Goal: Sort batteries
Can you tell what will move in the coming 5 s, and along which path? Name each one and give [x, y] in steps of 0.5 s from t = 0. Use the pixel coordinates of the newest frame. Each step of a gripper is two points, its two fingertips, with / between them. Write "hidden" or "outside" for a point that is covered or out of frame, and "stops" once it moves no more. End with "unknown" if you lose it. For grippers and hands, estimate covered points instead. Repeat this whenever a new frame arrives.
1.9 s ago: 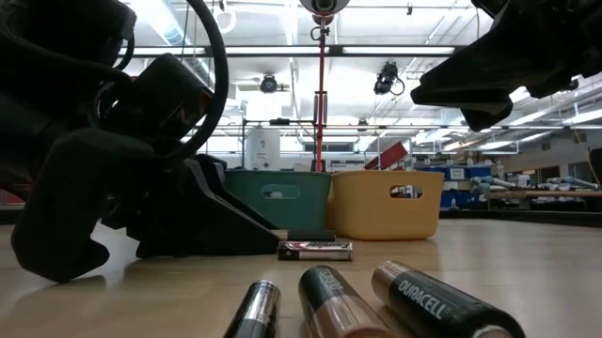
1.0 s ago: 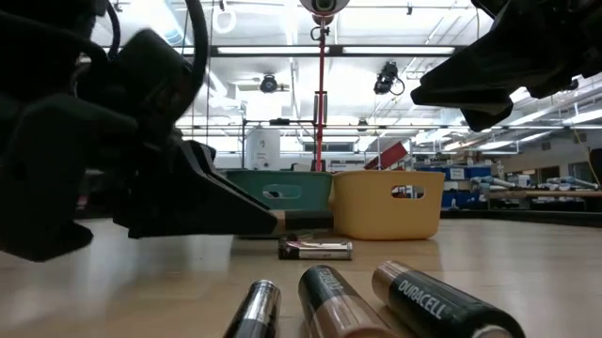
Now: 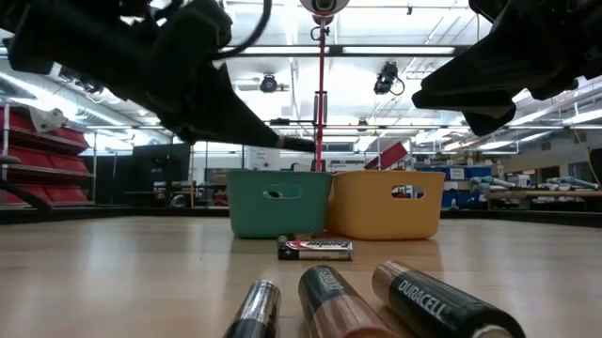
green plastic basket: [278, 204] [278, 204] [278, 204] [269, 204] [260, 204] [252, 204] stops
yellow plastic basket: [385, 205] [385, 205] [385, 205] [376, 205] [367, 205] [360, 205] stops
robot's left gripper: [273, 142]/[275, 140] [262, 157]/[266, 155] [234, 119]/[235, 115] [192, 170]/[191, 173] [181, 177]/[179, 181] [172, 179]/[167, 187] [169, 180]/[164, 188] [168, 180]/[161, 189] [170, 179]/[163, 188] [169, 179]/[163, 188] [164, 197]/[159, 206]
robot's right gripper: [421, 91]/[416, 101] [435, 141]/[431, 146] [472, 175]/[469, 178] [441, 194]/[444, 197] [410, 169]/[413, 174] [410, 118]/[412, 125] [345, 104]/[347, 104] [305, 178]/[284, 146] [325, 235]/[301, 217] [303, 224]/[278, 210] [312, 249]/[288, 237]

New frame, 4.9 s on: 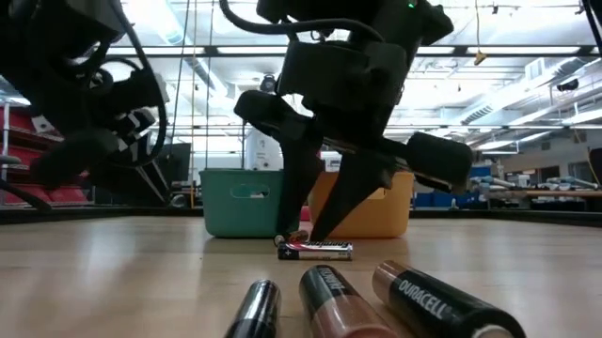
small AAA battery: [292, 238] [294, 226] [297, 214] hidden hidden hidden hidden hidden hidden hidden hidden
silver Energizer AAA battery: [315, 251] [322, 255] [330, 259] [356, 266] [386, 274] [411, 280] stops
green plastic basket: [252, 204] [252, 204] [252, 204] [252, 204] [252, 204] [252, 204] [252, 204] [249, 204] [234, 204] [243, 204] [253, 204]
yellow plastic basket: [360, 205] [362, 205] [365, 205] [365, 205] [365, 205] [365, 205] [365, 205] [361, 205] [339, 205] [347, 205] [357, 205]
robot's left gripper: [166, 193]/[161, 202] [164, 197]/[159, 207] [167, 195]/[161, 205] [172, 192]/[167, 201] [170, 193]/[165, 202] [168, 198]/[162, 206] [170, 197]/[164, 205] [180, 191]/[173, 197] [191, 181]/[183, 188] [201, 170]/[194, 174] [200, 179]/[197, 186]
robot's right gripper: [312, 248]/[286, 235] [320, 250]/[314, 248] [321, 235]/[318, 234] [322, 138]/[319, 138] [353, 124]/[351, 124] [368, 178]/[361, 178] [422, 182]/[411, 179] [436, 239]/[427, 234] [407, 234]/[400, 230] [470, 247]/[458, 243] [417, 192]/[409, 194]

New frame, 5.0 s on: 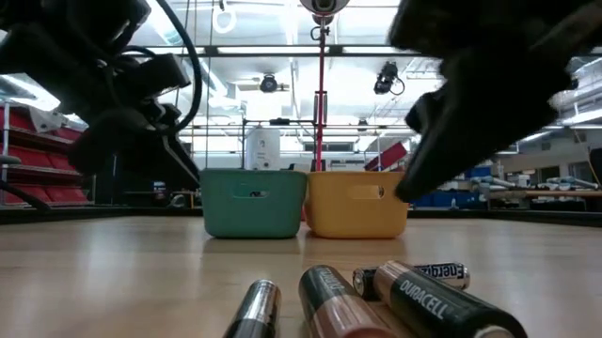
silver Energizer AAA battery: [411, 280] [411, 280] [415, 283] [387, 217] [351, 135] hidden hidden hidden hidden hidden hidden
black and copper AA battery: [446, 307] [446, 307] [443, 308] [449, 311] [457, 315] stops
robot's left gripper: [200, 179]/[197, 186] [199, 181]/[195, 188] [198, 182]/[193, 189] [195, 184]/[192, 191] [194, 185]/[191, 192] [194, 185]/[191, 192] [193, 186]/[189, 193] [183, 193]/[179, 201] [182, 192]/[178, 201] [179, 197]/[175, 204] [176, 200]/[173, 206]
robot's right gripper: [417, 192]/[409, 194] [468, 198]/[421, 203] outside/[405, 305] [408, 309]/[401, 302] [344, 157]/[344, 155] [358, 117]/[360, 116] [350, 141]/[358, 141] [363, 105]/[364, 108] outside/[399, 90] outside/[398, 275] outside

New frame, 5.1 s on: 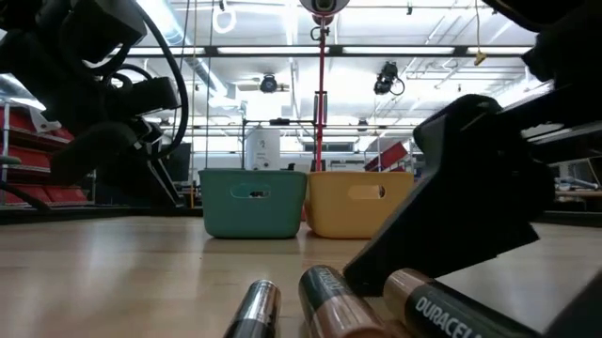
black and copper AA battery: [461, 316] [450, 305] [449, 206] hidden hidden hidden hidden hidden hidden hidden hidden
robot's left gripper: [176, 200]/[173, 206] [177, 199]/[174, 205] [180, 196]/[178, 202] [181, 195]/[180, 201] [180, 194]/[178, 201] [177, 197]/[174, 205] [152, 188]/[144, 195] [72, 184]/[58, 188] outside outside outside
robot's right gripper: outside outside [459, 239]/[422, 198] [365, 141]/[354, 121] [254, 127]/[261, 123] [251, 133]/[262, 134] [252, 132]/[261, 133] [267, 136]/[268, 141] [263, 114]/[265, 123] [272, 120]/[272, 128] [277, 122]/[275, 130]

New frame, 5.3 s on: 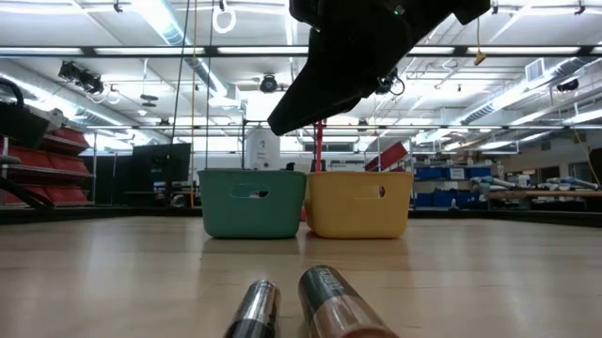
slim dark battery: hidden hidden [142, 145] [258, 74] [311, 112] [336, 151] hidden hidden hidden hidden hidden
robot's left gripper: outside outside [135, 151]/[134, 150] [266, 72]/[266, 69] [319, 108]/[320, 106] [339, 156]/[342, 153] [335, 146]/[339, 138] [309, 111]/[302, 99] [303, 106]/[296, 94] [271, 79]/[261, 66] [223, 103]/[199, 87]
robot's right gripper: [271, 124]/[276, 129] [273, 99]/[277, 102] [353, 68]/[361, 66] [423, 12]/[429, 15] [477, 53]/[481, 57] [478, 97]/[487, 109] [472, 93]/[481, 114] [458, 87]/[460, 109] [467, 97]/[458, 116] [434, 54]/[424, 100] [418, 44]/[391, 130]

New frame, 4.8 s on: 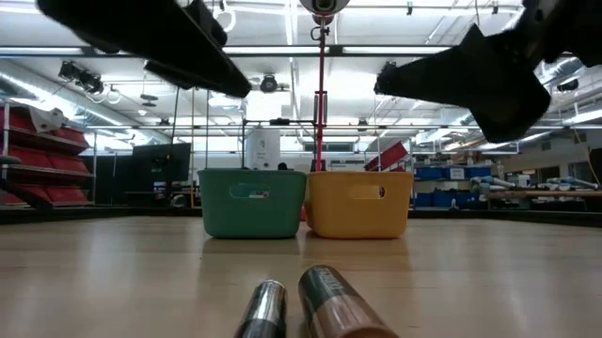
black and copper AA battery: [341, 311] [341, 311] [341, 311] [341, 311] [341, 311] [331, 305] [306, 294] [275, 283] [243, 272] [228, 266] [224, 265]
robot's left gripper: [245, 90]/[227, 74] [209, 127]/[177, 113] [206, 263]/[171, 282] [217, 274]/[180, 301] [220, 275]/[186, 302] [221, 274]/[187, 303] [222, 274]/[185, 302] [231, 268]/[199, 293] [208, 190]/[176, 198] outside outside
robot's right gripper: outside/[383, 82] [367, 162]/[365, 218] outside/[337, 89] [361, 141]/[347, 170] outside/[330, 236] outside/[322, 290] [318, 336]/[306, 297] [277, 306]/[283, 282] [281, 295]/[286, 286] [278, 280]/[279, 279] [270, 263]/[270, 262]

